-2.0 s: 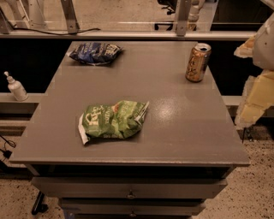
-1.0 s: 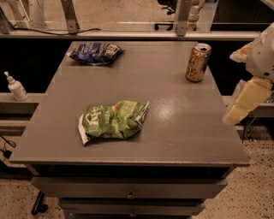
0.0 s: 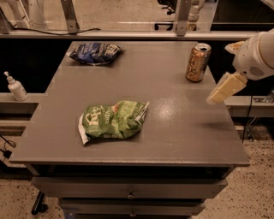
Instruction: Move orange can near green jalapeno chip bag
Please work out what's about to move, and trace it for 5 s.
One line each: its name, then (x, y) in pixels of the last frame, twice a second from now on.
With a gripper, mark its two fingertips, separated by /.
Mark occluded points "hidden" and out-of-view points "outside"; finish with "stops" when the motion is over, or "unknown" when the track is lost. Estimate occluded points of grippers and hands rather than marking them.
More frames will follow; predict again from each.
robot gripper: (208, 101)/(226, 48) (206, 96)/(227, 43) (205, 91)/(230, 43) (205, 87)/(235, 45) (206, 83)/(239, 47) (196, 78)/(229, 52) (188, 77)/(222, 57) (187, 74)/(208, 58) (185, 71)/(194, 59) (187, 69)/(196, 56) (185, 69)/(194, 56)

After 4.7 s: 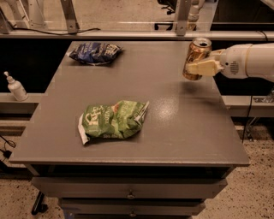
orange can: (197, 59) (195, 60) (192, 66) (187, 74) (179, 92) (169, 111) (164, 117) (161, 118) (161, 118) (157, 117) (157, 118)
robot gripper: (187, 68)/(196, 56) (185, 70)/(194, 56) (181, 77)/(190, 61) (177, 86)/(186, 69) (170, 106)/(178, 86) (161, 126)/(169, 104) (155, 132)/(163, 109) (153, 133)/(161, 111) (152, 134)/(160, 111) (146, 143)/(154, 108) (149, 157)/(156, 97)

